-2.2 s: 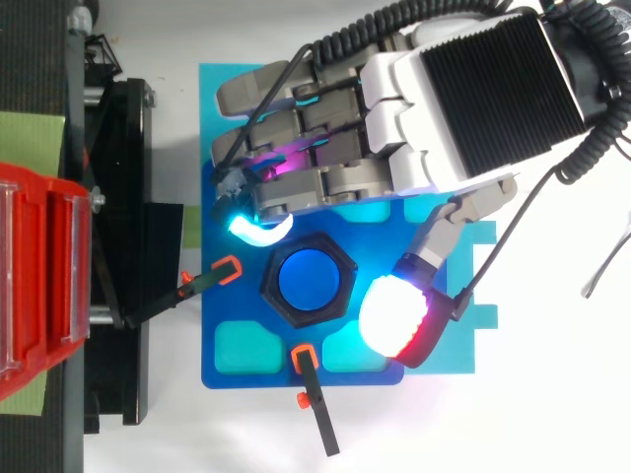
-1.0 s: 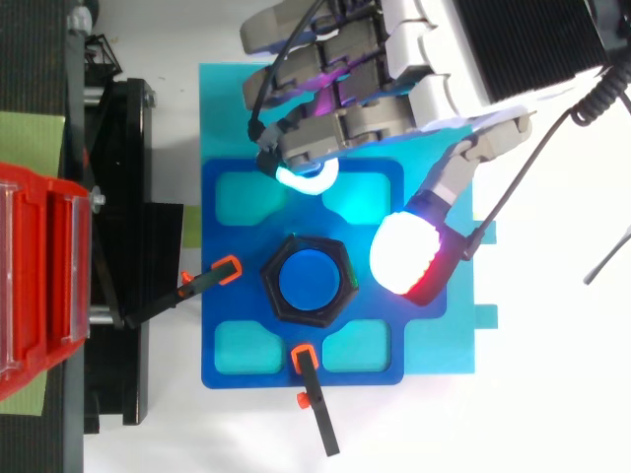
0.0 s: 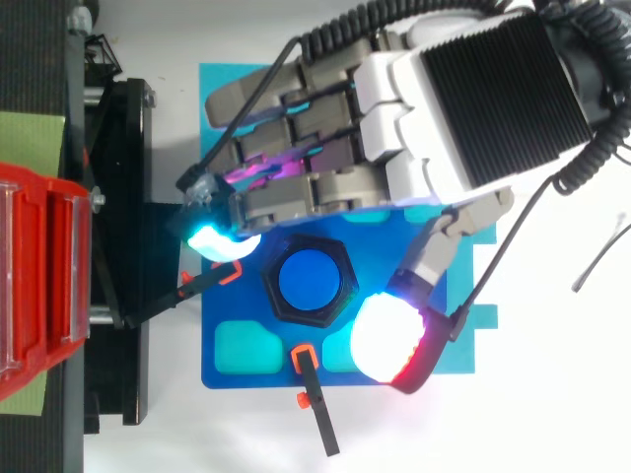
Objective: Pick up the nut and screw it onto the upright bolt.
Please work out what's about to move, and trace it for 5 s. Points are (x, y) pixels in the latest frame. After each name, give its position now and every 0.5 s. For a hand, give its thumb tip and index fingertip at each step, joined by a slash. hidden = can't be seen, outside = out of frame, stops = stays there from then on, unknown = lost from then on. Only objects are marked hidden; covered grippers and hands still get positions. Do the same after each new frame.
robot hand with glowing fingertips: (380, 349)/(222, 245) (376, 370)/(222, 268) (376, 360)/(247, 258) (376, 344)/(260, 241) (385, 291)/(290, 199) (397, 277)/(259, 180) (387, 330)/(231, 235) (377, 383)/(202, 290) (376, 384)/(214, 292) (377, 376)/(232, 283) (379, 347)/(250, 254)

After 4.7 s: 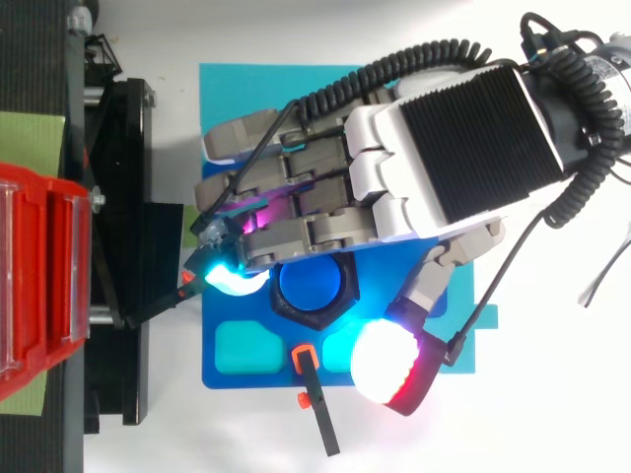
robot hand with glowing fingertips: (378, 372)/(237, 280) (380, 330)/(259, 236) (395, 261)/(287, 185) (386, 326)/(250, 239) (379, 375)/(223, 279) (380, 361)/(237, 265) (382, 347)/(251, 252) (387, 318)/(268, 228) (393, 311)/(247, 219) (381, 378)/(213, 281) (378, 394)/(218, 300)

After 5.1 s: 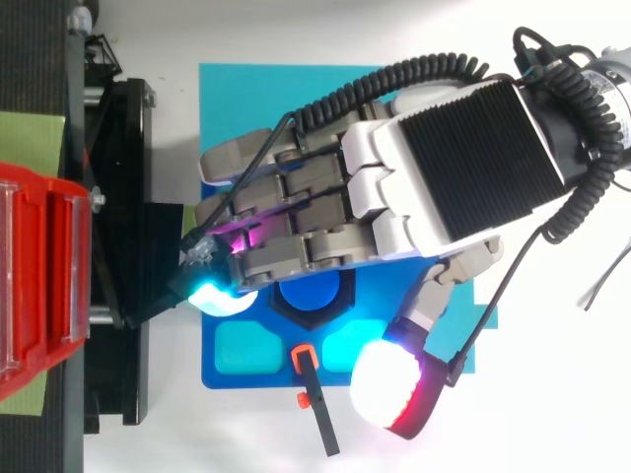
robot hand with glowing fingertips: (378, 394)/(221, 301) (383, 376)/(241, 282) (387, 322)/(261, 228) (397, 312)/(243, 216) (398, 338)/(223, 240) (386, 377)/(214, 279) (371, 370)/(215, 278) (371, 347)/(232, 259) (375, 322)/(253, 239) (380, 297)/(274, 218) (374, 329)/(248, 245)

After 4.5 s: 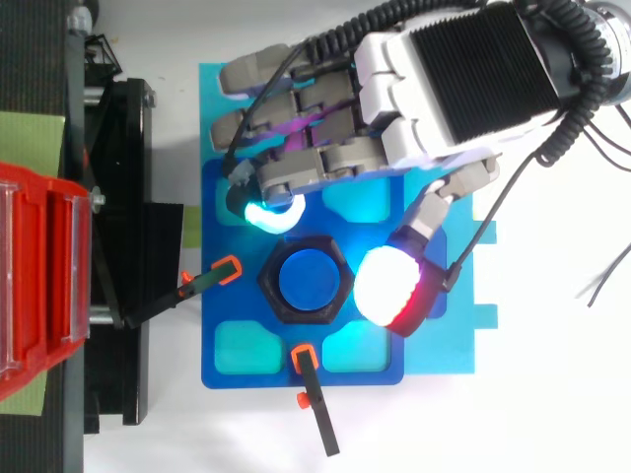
robot hand with glowing fingertips: (380, 297)/(274, 218) (374, 329)/(248, 245) (367, 361)/(223, 273) (363, 371)/(214, 280) (361, 350)/(232, 259) (364, 333)/(252, 248) (372, 312)/(264, 230) (381, 306)/(265, 219) (383, 314)/(259, 223) (375, 341)/(245, 249) (368, 358)/(236, 266)

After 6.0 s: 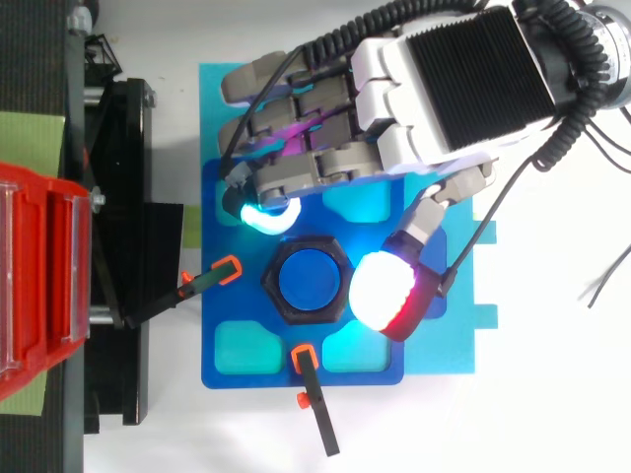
robot hand with glowing fingertips: (374, 301)/(270, 219) (386, 305)/(240, 211) (379, 351)/(216, 258) (373, 354)/(232, 264) (375, 340)/(242, 249) (376, 326)/(253, 234) (377, 319)/(261, 226) (376, 322)/(264, 229) (376, 326)/(267, 233) (378, 311)/(278, 223) (385, 320)/(272, 229)

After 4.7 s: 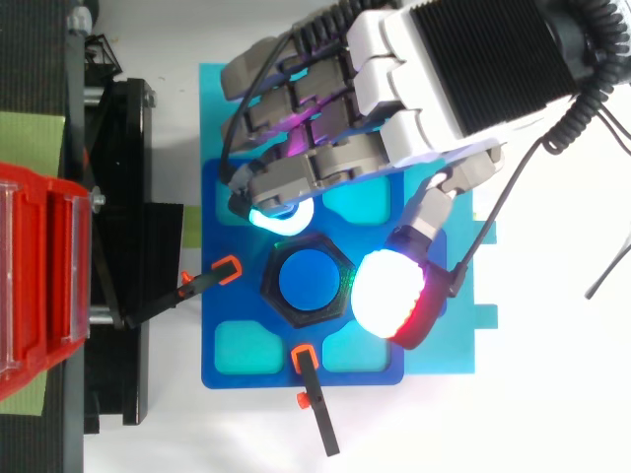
robot hand with glowing fingertips: (379, 305)/(282, 220) (385, 333)/(245, 240) (381, 364)/(211, 271) (375, 372)/(221, 282) (376, 361)/(235, 270) (380, 334)/(256, 244) (385, 300)/(279, 210) (383, 320)/(258, 229) (382, 340)/(237, 248) (381, 361)/(219, 267) (378, 377)/(217, 284)

